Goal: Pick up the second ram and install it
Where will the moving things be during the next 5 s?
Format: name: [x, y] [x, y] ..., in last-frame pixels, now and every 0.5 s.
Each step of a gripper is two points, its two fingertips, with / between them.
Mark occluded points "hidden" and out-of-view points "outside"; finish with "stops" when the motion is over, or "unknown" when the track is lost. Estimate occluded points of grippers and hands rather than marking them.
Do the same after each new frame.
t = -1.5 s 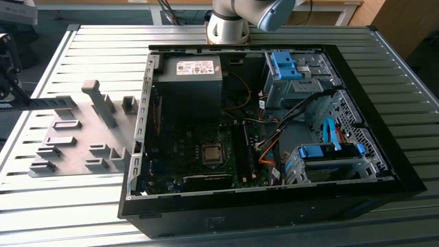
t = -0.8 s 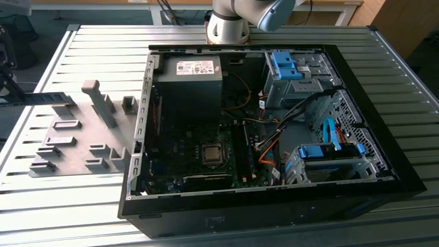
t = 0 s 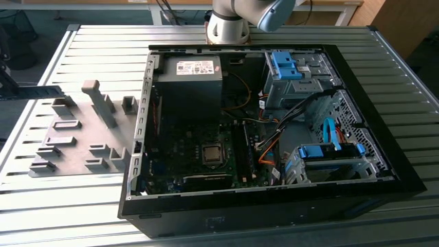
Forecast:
blue RAM stick: [14, 93] [13, 92] [12, 90] [11, 88] [10, 86] [13, 86] [16, 86] [19, 86] [22, 86] [25, 86] [28, 86]
gripper: [16, 99]/[15, 101] [12, 95]/[11, 97] [10, 93]/[9, 95] [10, 93]/[9, 95] [10, 93]/[9, 95] [12, 93]/[11, 94] [15, 93]/[14, 94] [18, 92]/[17, 94] [21, 92]/[20, 94] [24, 92]/[23, 94] [28, 92]/[27, 94]

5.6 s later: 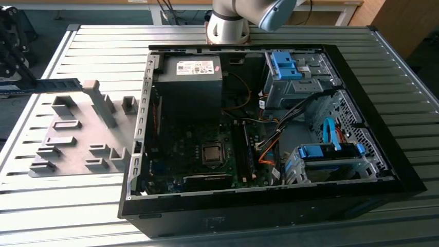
blue RAM stick: [32, 86] [36, 86] [40, 86] [45, 86] [49, 86] [54, 86] [59, 86] [63, 86] [67, 85] [72, 85] [77, 85]
gripper: [32, 92]/[31, 94] [36, 92]/[35, 94] [40, 92]/[39, 93] [43, 92]/[43, 93] [48, 91]/[47, 93] [52, 91]/[51, 93] [57, 91]/[56, 93] [61, 91]/[60, 93] [65, 91]/[65, 93] [70, 91]/[69, 92] [75, 90]/[74, 92]

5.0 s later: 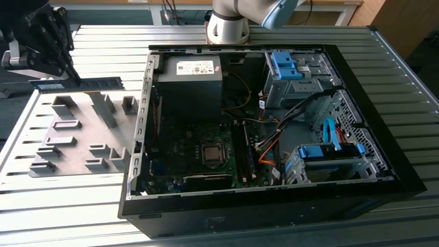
blue RAM stick: [77, 85] [81, 85] [86, 85] [90, 85] [96, 84] [103, 84] [109, 84] [116, 84] [123, 83] [130, 83] [138, 83]
gripper: [75, 90]/[74, 92] [79, 90]/[78, 92] [83, 90]/[83, 92] [88, 90]/[87, 92] [93, 90]/[93, 92] [100, 90]/[99, 91] [106, 89]/[106, 91] [113, 89]/[113, 91] [120, 89]/[120, 91] [127, 89]/[127, 90] [134, 88]/[133, 90]

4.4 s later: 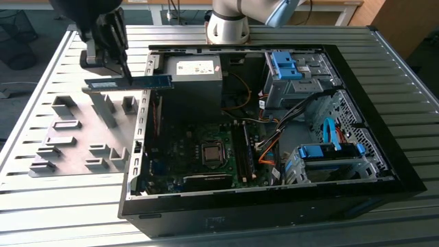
blue RAM stick: [129, 83] [136, 83] [144, 83] [151, 83] [158, 82] [165, 82] [172, 82] [179, 82] [185, 82] [192, 82] [198, 81]
gripper: [126, 89]/[125, 90] [132, 88]/[132, 90] [140, 88]/[139, 90] [147, 88]/[147, 90] [155, 88]/[154, 89] [162, 87]/[162, 89] [169, 87]/[168, 89] [175, 87]/[175, 89] [182, 87]/[182, 88] [188, 86]/[188, 88] [194, 86]/[194, 88]

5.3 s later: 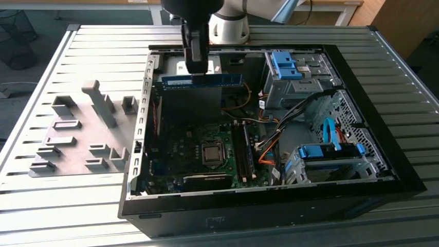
blue RAM stick: [202, 81] [208, 81] [214, 81] [220, 81] [226, 80] [233, 80] [237, 80] stops
gripper: [198, 86]/[198, 88] [204, 86]/[205, 87] [210, 86]/[210, 87] [215, 85]/[216, 87] [221, 85]/[222, 87] [227, 85]/[228, 87] [232, 85]/[232, 86] stops

